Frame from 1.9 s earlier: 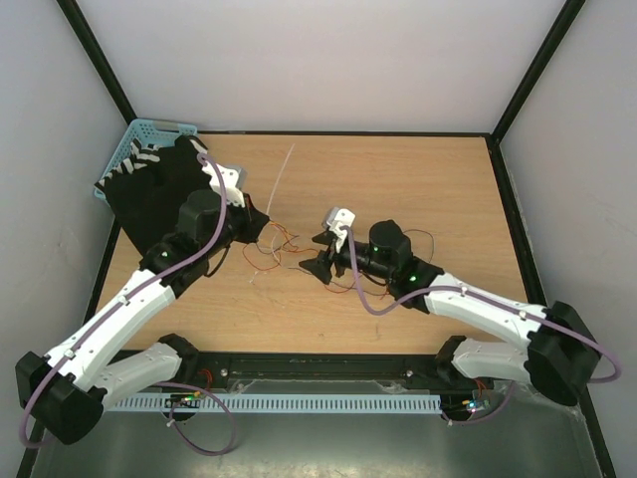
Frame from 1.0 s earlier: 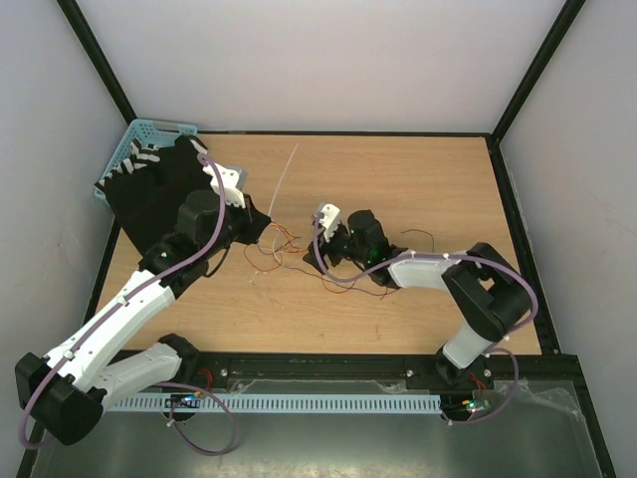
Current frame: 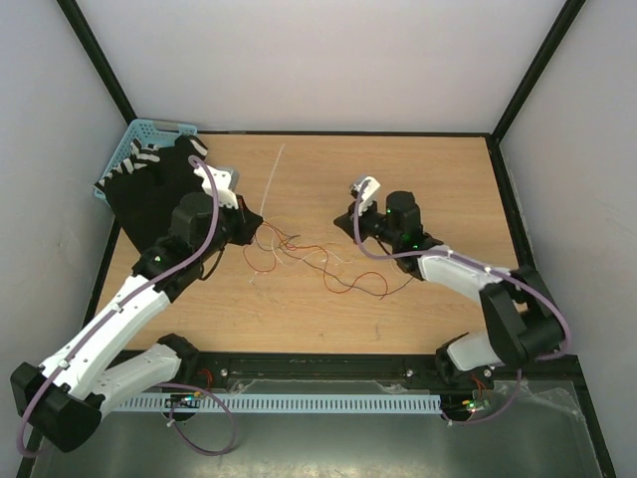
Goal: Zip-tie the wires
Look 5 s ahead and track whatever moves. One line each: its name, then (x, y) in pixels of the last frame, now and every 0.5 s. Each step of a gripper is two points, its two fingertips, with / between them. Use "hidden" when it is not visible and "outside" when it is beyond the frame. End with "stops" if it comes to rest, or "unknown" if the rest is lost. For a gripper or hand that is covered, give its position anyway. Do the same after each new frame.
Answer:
white zip tie: (272, 180) (269, 180) (267, 180) (270, 181) (273, 183) (276, 185) (280, 187) (284, 188) (286, 185) (285, 184) (281, 178)
robot's left gripper: (259, 217)/(260, 217) (254, 217)/(256, 217) (254, 217)/(256, 217) (255, 217)/(257, 218) (260, 219)/(261, 219) (264, 222)/(265, 222) (269, 223)/(271, 224) (272, 225)/(274, 225) (273, 223)/(274, 223) (274, 221)/(275, 221) (268, 214)/(269, 214)
robot's right gripper: (335, 220)/(335, 220) (365, 218)/(365, 218) (365, 220)/(365, 220) (355, 223)/(367, 215) (300, 284)/(304, 268) (268, 269)/(272, 253) (265, 258)/(271, 242) (266, 251)/(273, 236) (269, 247)/(270, 243) (278, 250)/(278, 250) (278, 282)/(278, 282)

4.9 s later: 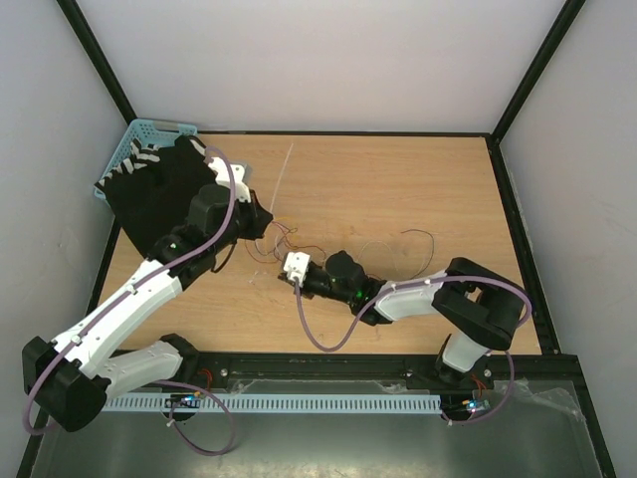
white zip tie: (281, 178) (281, 177) (282, 176) (290, 180) (295, 184) (296, 185) (296, 185) (296, 175) (296, 161) (293, 165) (293, 167)
robot's left gripper: (269, 214)/(270, 215) (267, 214)/(269, 214) (266, 212)/(268, 212) (275, 215)/(276, 216) (279, 223)/(280, 223) (282, 224)/(283, 224) (286, 226)/(287, 226) (287, 224)/(288, 224) (280, 237)/(282, 237) (275, 217)/(284, 220) (284, 210)/(291, 213)
robot's right gripper: (278, 276)/(278, 276) (279, 292)/(280, 291) (292, 285)/(309, 254) (308, 198)/(335, 186) (292, 190)/(316, 190) (285, 204)/(293, 205) (286, 207)/(287, 207) (287, 194)/(287, 194) (287, 177)/(287, 177) (286, 187)/(286, 187) (286, 194)/(286, 194)

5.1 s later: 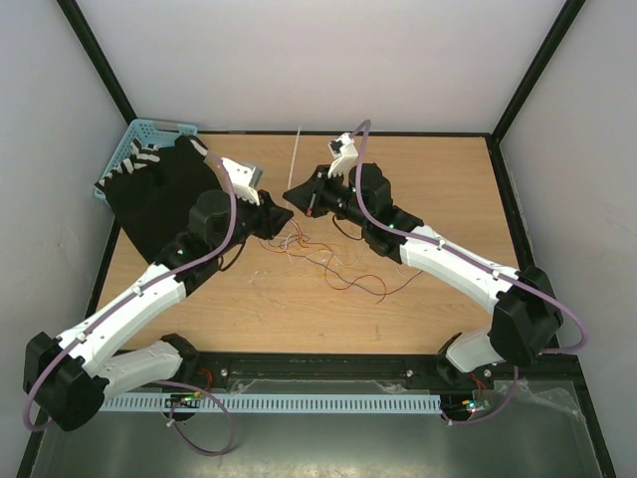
white zip tie: (294, 166) (294, 165) (294, 168) (294, 171) (283, 175) (280, 167) (283, 164) (276, 163) (271, 162) (266, 160) (259, 159)
robot's left gripper: (286, 210)/(292, 212) (290, 209)/(292, 210) (290, 213)/(292, 214) (292, 217)/(294, 217) (287, 218)/(289, 219) (276, 213)/(278, 214) (280, 210)/(282, 211) (279, 215)/(282, 216) (271, 213)/(273, 214) (269, 216)/(271, 216) (263, 215)/(265, 216)
robot's right gripper: (285, 194)/(285, 194) (285, 194)/(285, 194) (287, 195)/(287, 195) (288, 196)/(288, 196) (294, 190)/(302, 188) (326, 219)/(352, 205) (294, 255)/(317, 227) (274, 229)/(301, 206) (278, 233)/(306, 215) (282, 234)/(310, 218) (286, 234)/(314, 219)

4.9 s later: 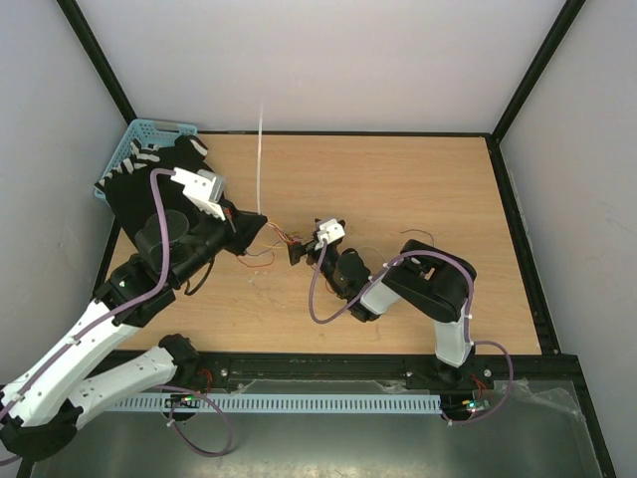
bundle of thin coloured wires: (318, 257) (318, 255) (330, 243) (337, 240) (340, 242) (345, 244) (351, 246) stops
white zip tie: (260, 158) (257, 160) (262, 164) (274, 168) (284, 179) (301, 187) (320, 189) stops
robot's left gripper: (263, 215)/(265, 216) (260, 217)/(262, 218) (259, 218)/(262, 219) (271, 218)/(273, 219) (278, 220)/(280, 220) (298, 218)/(300, 218) (314, 212)/(317, 212) (298, 198)/(322, 201) (220, 192)/(253, 190) (176, 220)/(212, 212) (171, 229)/(206, 221)
robot's right gripper: (285, 234)/(314, 220) (301, 231)/(330, 220) (342, 205)/(374, 202) (361, 195)/(393, 187) (367, 216)/(396, 204) (367, 224)/(395, 212) (363, 236)/(390, 221) (358, 239)/(384, 222) (385, 210)/(417, 204) (408, 238)/(439, 237) (409, 232)/(441, 232)

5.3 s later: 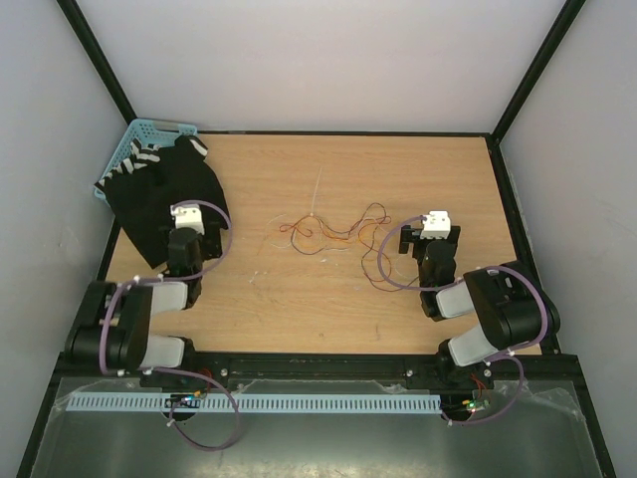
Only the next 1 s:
robot's left gripper: (177, 239)/(212, 236) (182, 222)/(216, 221) (183, 224)/(217, 224)

